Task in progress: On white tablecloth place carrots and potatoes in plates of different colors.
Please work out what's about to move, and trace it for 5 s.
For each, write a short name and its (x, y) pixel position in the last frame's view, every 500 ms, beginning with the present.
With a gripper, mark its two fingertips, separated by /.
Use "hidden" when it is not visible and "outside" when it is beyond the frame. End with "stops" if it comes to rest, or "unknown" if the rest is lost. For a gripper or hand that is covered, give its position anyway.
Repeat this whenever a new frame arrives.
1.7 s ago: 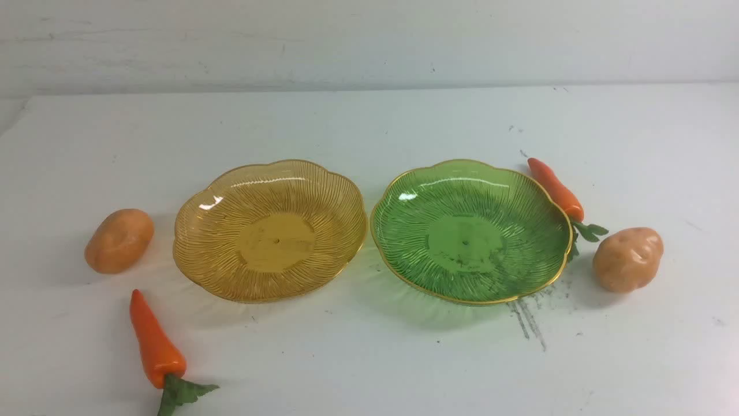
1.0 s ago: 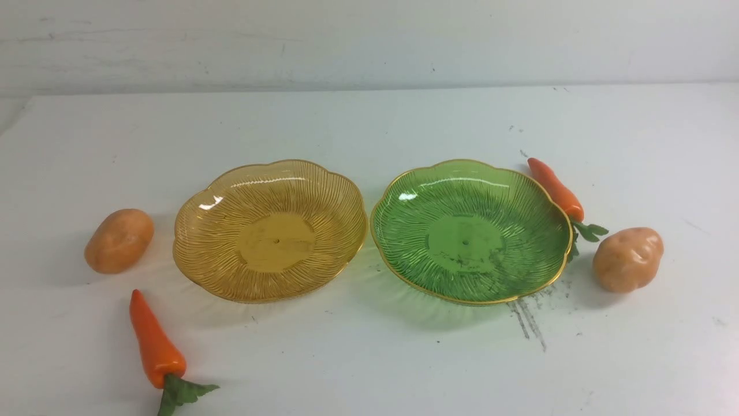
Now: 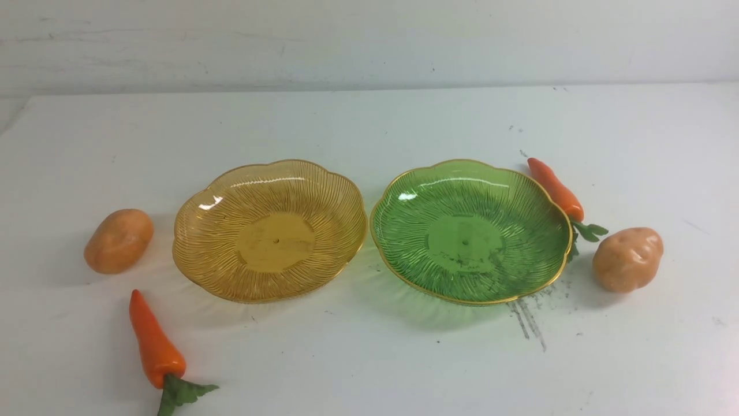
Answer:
orange carrot with broad leaves: (161, 355) (161, 355) (161, 355) (161, 355) (161, 355) (161, 355) (153, 358) (133, 367) (160, 298) (247, 215) (269, 242)
robot's left gripper: outside outside (24, 365)/(24, 365) (101, 312)/(101, 312) (102, 315)/(104, 315) (108, 317)/(145, 310) (126, 333)/(173, 320) (137, 355)/(177, 343) (157, 232)/(178, 231) (265, 196)/(291, 199) (245, 165)/(252, 166)
robot's right gripper: outside outside outside outside outside outside outside outside outside outside (726, 112)/(727, 112)

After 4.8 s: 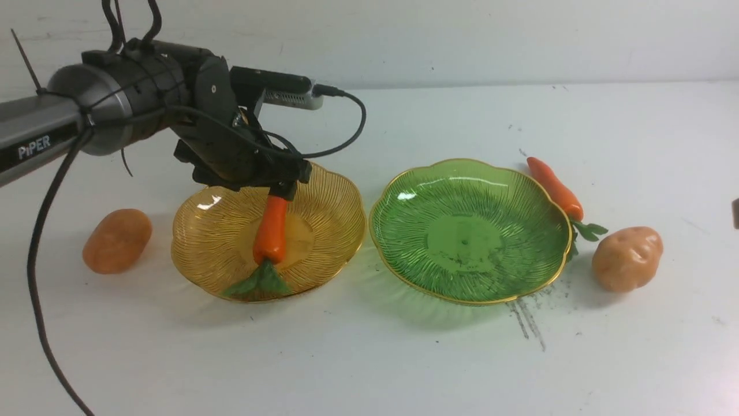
orange carrot with broad leaves: (268, 243) (271, 241) (274, 239) (276, 238) (276, 238) (276, 238) (255, 238) (244, 238) stops
orange carrot with small leaves: (563, 202) (563, 202) (563, 202) (551, 190) (490, 128) (430, 67) (362, 177) (328, 225) (315, 231) stops
robot's left gripper: (245, 181)/(295, 188) (210, 162)/(211, 163) (145, 227)/(146, 227) (140, 228)/(141, 228) (140, 228)/(141, 228) (59, 207)/(60, 207) outside outside (55, 203)/(59, 203) (83, 170)/(129, 180) (110, 219)/(162, 229)
robot's right gripper: outside (621, 113)/(641, 110) (532, 164)/(578, 162) (531, 186)/(556, 185) (556, 121)/(576, 120) outside/(436, 2) (253, 175)/(275, 168) (344, 85)/(376, 71) (607, 115)/(607, 115) (672, 190)/(672, 190) (657, 194)/(657, 194)

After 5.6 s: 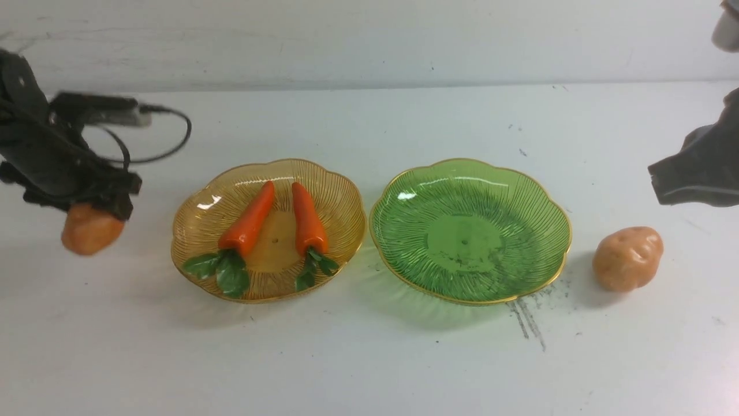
smooth oval potato: (96, 222) (376, 158) (448, 229) (431, 227) (422, 225) (415, 224) stops
bumpy tan potato: (627, 259) (627, 259) (627, 259) (627, 259) (611, 226) (591, 184) (556, 176) (513, 213) (518, 227) (516, 232) (505, 222)
robot's left gripper: (96, 219)/(133, 221) (383, 136)/(418, 144) (443, 203)/(495, 222) (407, 80)/(407, 80) (340, 87)/(340, 87) (336, 94)/(336, 94) (332, 101)/(333, 101) (302, 91)/(302, 92) (4, 136)/(5, 136) outside outside
robot's right gripper: (662, 194)/(662, 194) (700, 182)/(700, 182) (729, 147)/(729, 147) (664, 193)/(686, 196) (609, 239)/(669, 257) (611, 217)/(656, 229) (483, 176)/(524, 182) (524, 131)/(572, 125) outside outside outside

